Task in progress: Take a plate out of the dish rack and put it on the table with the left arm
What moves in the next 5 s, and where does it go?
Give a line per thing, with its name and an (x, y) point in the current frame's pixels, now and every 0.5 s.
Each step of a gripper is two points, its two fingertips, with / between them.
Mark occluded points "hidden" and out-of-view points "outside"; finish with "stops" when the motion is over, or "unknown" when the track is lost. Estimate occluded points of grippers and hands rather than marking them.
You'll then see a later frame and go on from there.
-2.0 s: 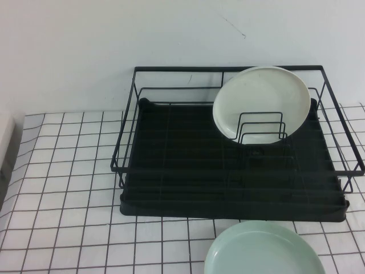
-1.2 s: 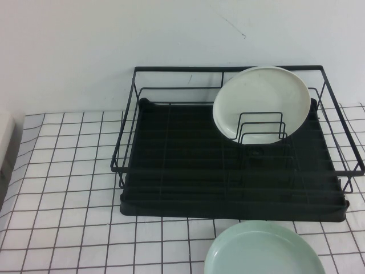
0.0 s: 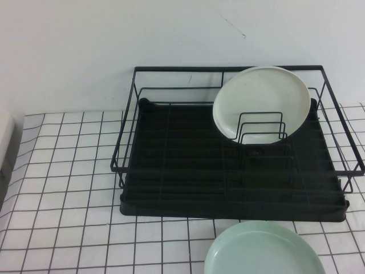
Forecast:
robot's left gripper: outside outside (9, 213)/(9, 213) (89, 44)/(89, 44) (233, 63)/(233, 63) (249, 76)/(257, 93) (249, 82)/(256, 98) (249, 85)/(256, 101) (250, 88)/(258, 104) (252, 88)/(259, 104) (251, 93)/(258, 108)

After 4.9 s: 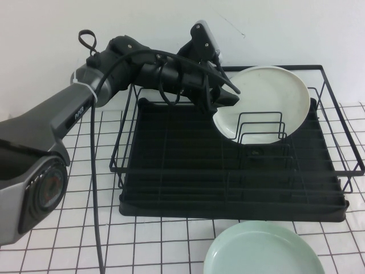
white plate: (261, 105) (261, 105) (257, 104) (267, 67) (274, 68) (282, 172) (276, 242) (272, 256) (267, 265) (265, 269) (265, 269)
robot's left gripper: (251, 93)/(258, 108) (251, 93)/(259, 108) (251, 92)/(253, 96) (255, 48)/(257, 51) (257, 20)/(259, 22) (259, 131)/(262, 133) (260, 225)/(263, 228) (257, 236)/(259, 238) (249, 224)/(269, 247) (247, 181)/(253, 189) (195, 159)/(195, 159)

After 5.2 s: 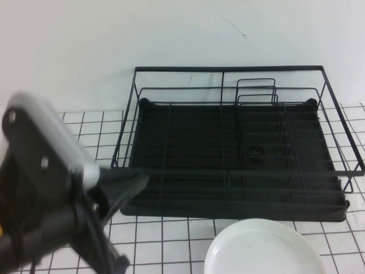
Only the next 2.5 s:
robot's left gripper: (162, 185)/(162, 185) (146, 209)/(146, 209) (36, 221)/(36, 221) outside outside outside

